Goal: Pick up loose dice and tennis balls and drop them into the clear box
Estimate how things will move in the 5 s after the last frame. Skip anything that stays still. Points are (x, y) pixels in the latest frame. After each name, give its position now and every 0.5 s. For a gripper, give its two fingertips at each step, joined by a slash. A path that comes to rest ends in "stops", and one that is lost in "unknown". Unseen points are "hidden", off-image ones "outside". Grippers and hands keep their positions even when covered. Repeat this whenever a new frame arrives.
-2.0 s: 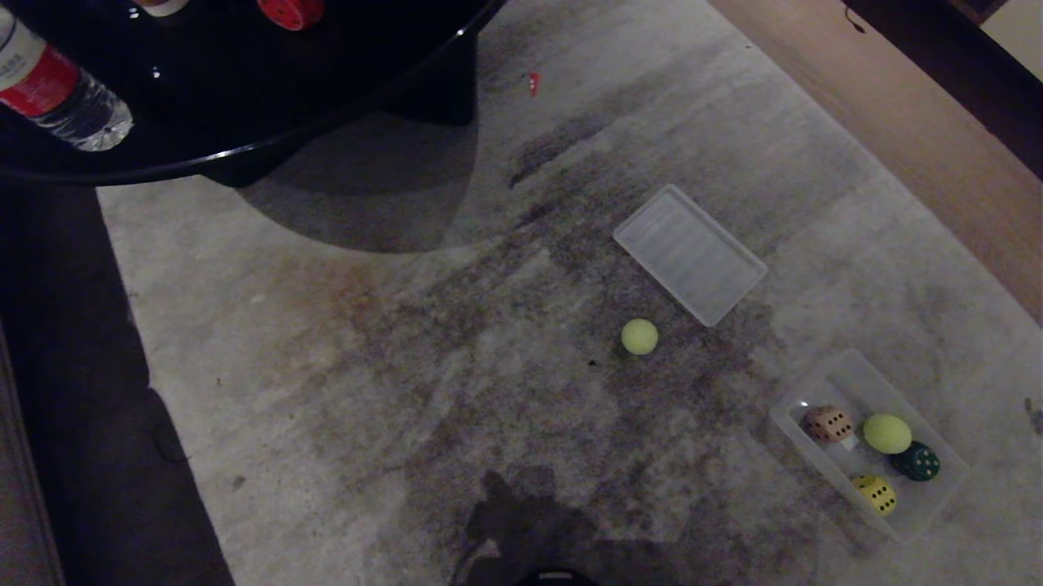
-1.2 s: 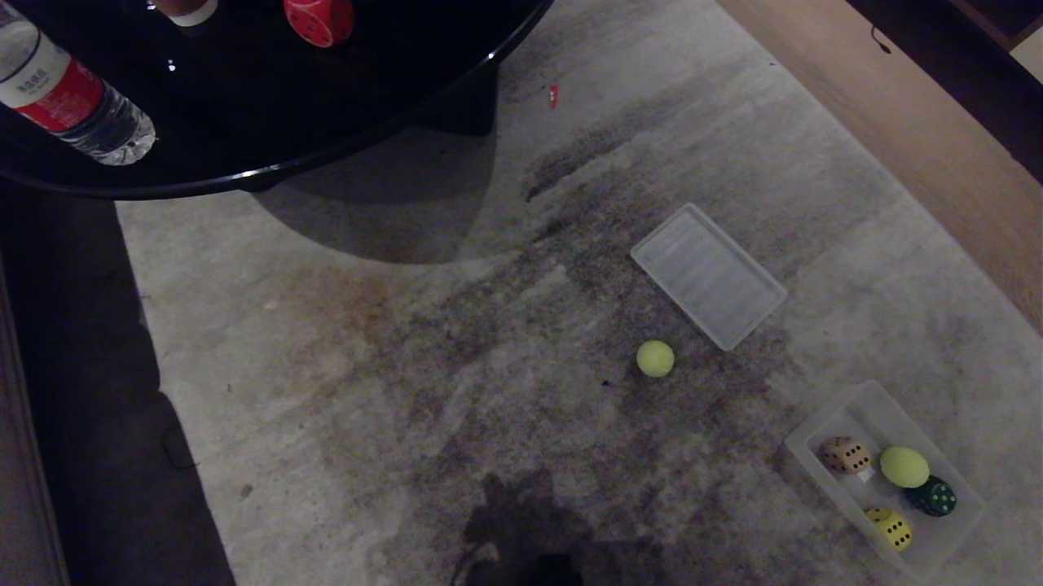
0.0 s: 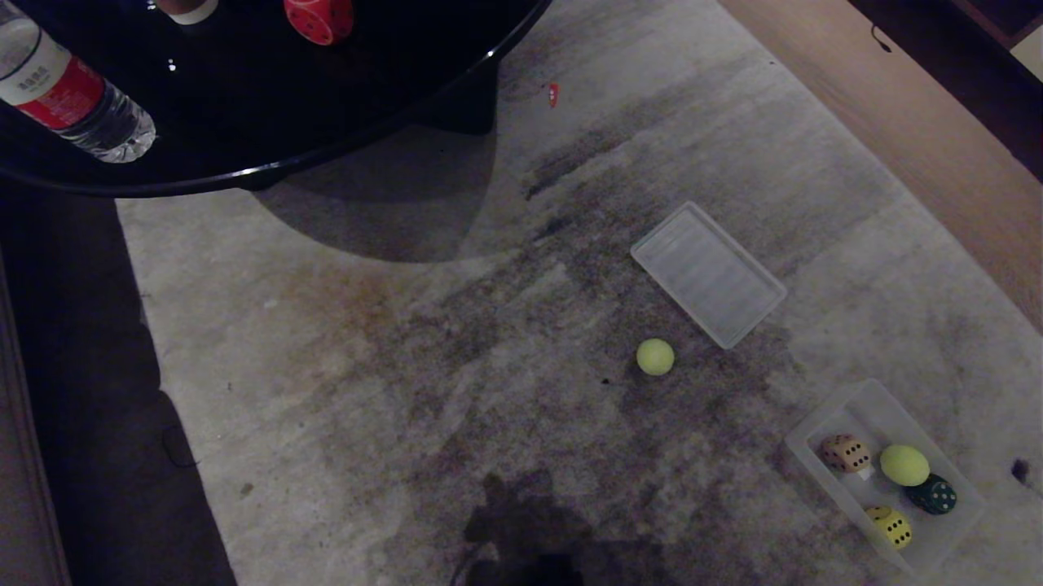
yellow tennis ball: (655, 356) (655, 356) (655, 356) (655, 356) (655, 356) (655, 356) (657, 356) (680, 357) (792, 365) (918, 436) hidden
robot's right gripper: (1023, 473)/(1025, 473) (791, 345)/(792, 346) (675, 349)/(692, 351) (666, 371)/(709, 366) (649, 373)/(699, 367) (637, 367)/(688, 362) (645, 362)/(677, 359) (665, 362)/(697, 360) (768, 371)/(813, 368) (980, 524)/outside outside

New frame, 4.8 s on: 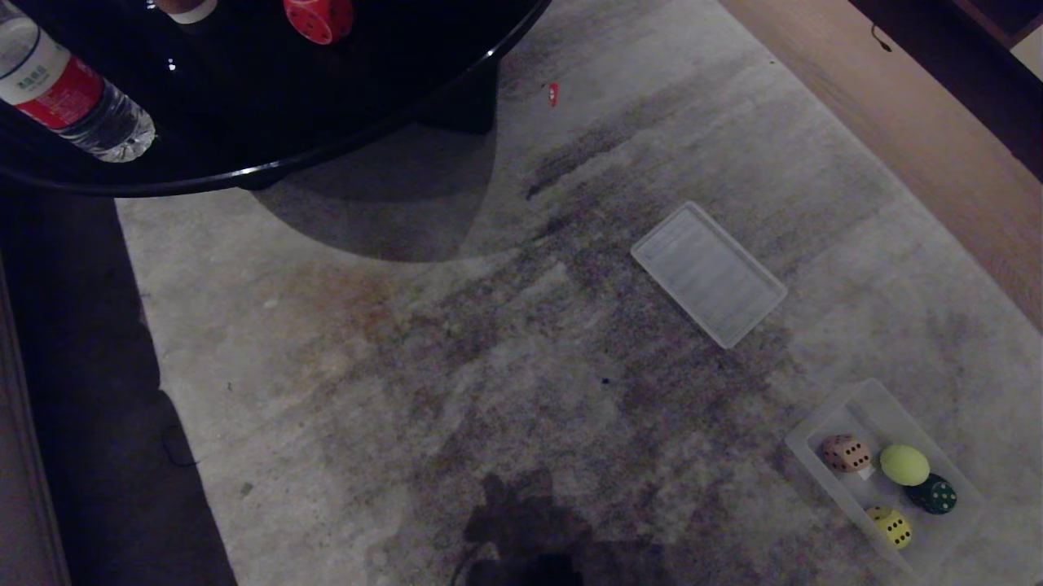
red die: (319, 16) (319, 16) (319, 16) (319, 16) (316, 17) (290, 21) (208, 50) (16, 133) (2, 151) stops

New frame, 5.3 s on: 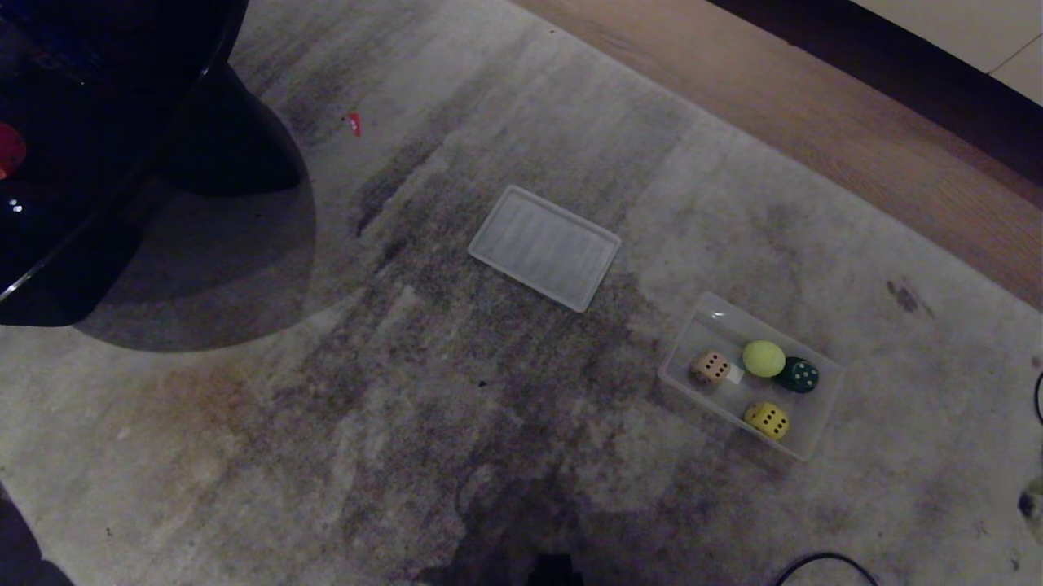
yellow tennis ball: (1041, 506) (884, 345) (779, 309) (731, 326) (712, 328) (710, 327) (711, 327) (711, 327) (711, 327) (709, 330) (702, 344)
red die: (2, 151) (2, 151) (2, 151) (2, 151) (2, 151) (2, 151) (2, 151) (2, 151) (2, 151) (7, 154) (44, 171)
robot's right gripper: (1037, 506)/outside (845, 323)/(889, 335) (758, 306)/(788, 320) (736, 313)/(773, 332) (745, 311)/(793, 337) (873, 342)/(894, 353) outside outside outside stops

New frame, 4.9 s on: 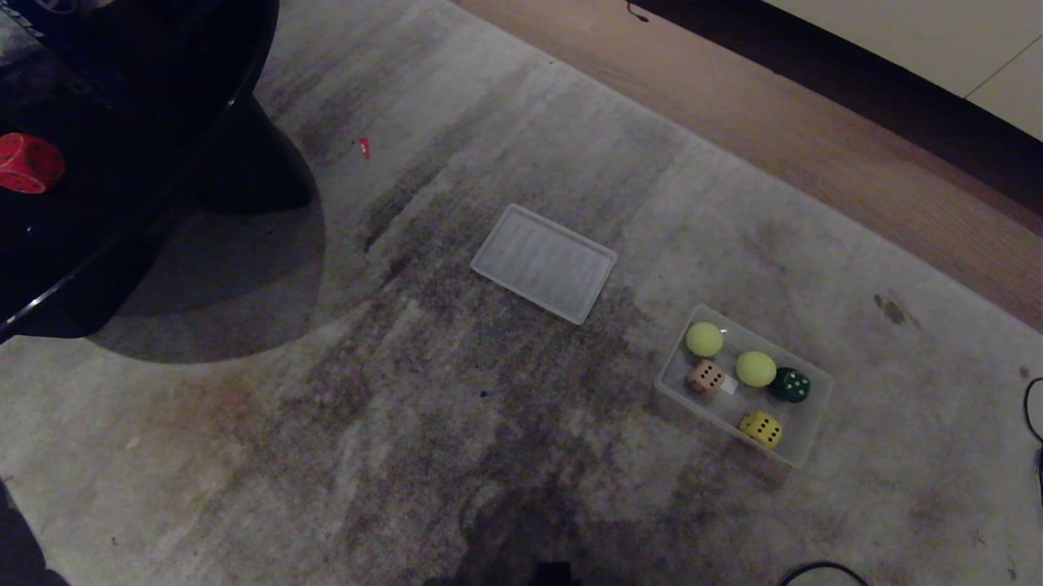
yellow tennis ball: (704, 339) (695, 360) (687, 382) (682, 405) (678, 426) (675, 451) (681, 472) (710, 486) (799, 534) hidden hidden
red die: (28, 163) (89, 192) (139, 218) (179, 244) (212, 270) (238, 294) (265, 308) (312, 297) (422, 271) (540, 259) (638, 263)

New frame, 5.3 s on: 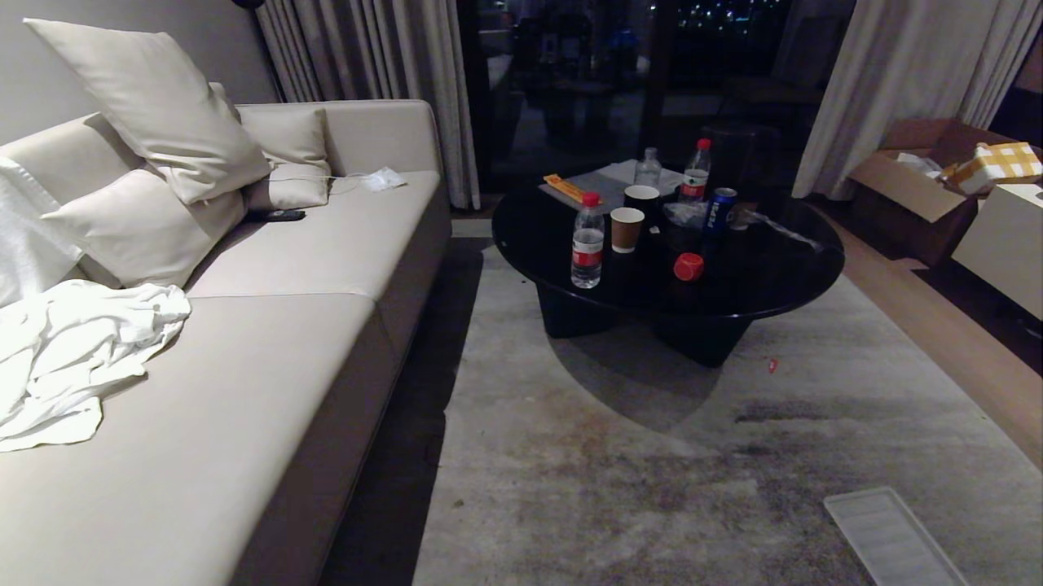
red die: (688, 267) (689, 278) (707, 304) (729, 337) (758, 382) (789, 430) (804, 447) (816, 456) (835, 455) (854, 453) (857, 453)

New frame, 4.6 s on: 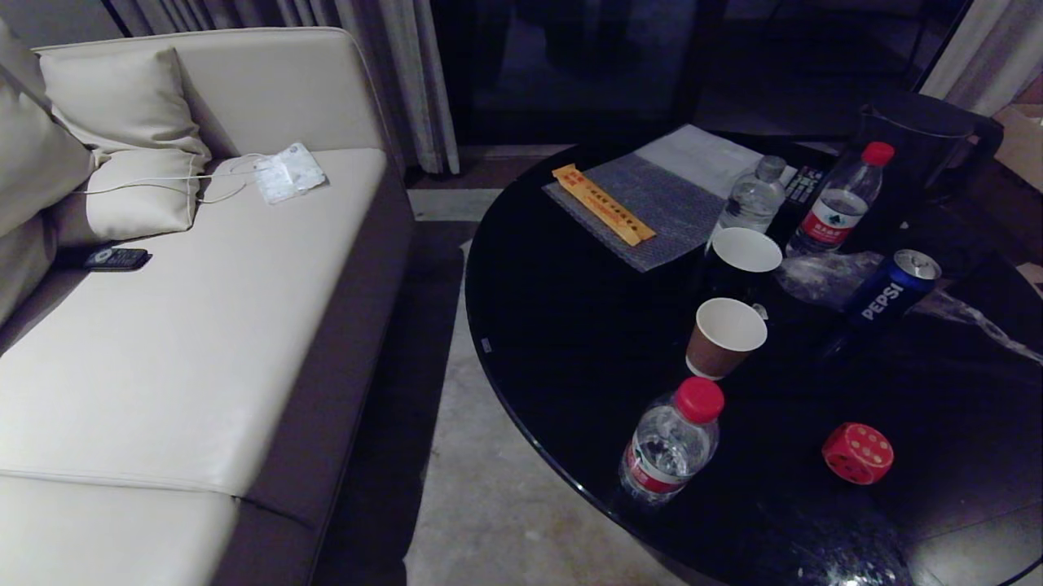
red die: (857, 453) (857, 453) (857, 453) (857, 453) (857, 453) (857, 453) (857, 453) (857, 453) (857, 454) (909, 492) (968, 535)
robot's right gripper: outside outside (1018, 493)/(1020, 492) (895, 467)/(899, 466) (860, 450)/(913, 437) (837, 438)/(903, 415) (835, 450)/(903, 422) (836, 459)/(906, 431) (835, 459)/(872, 442) (842, 451)/(878, 437) (920, 464)/(968, 457)

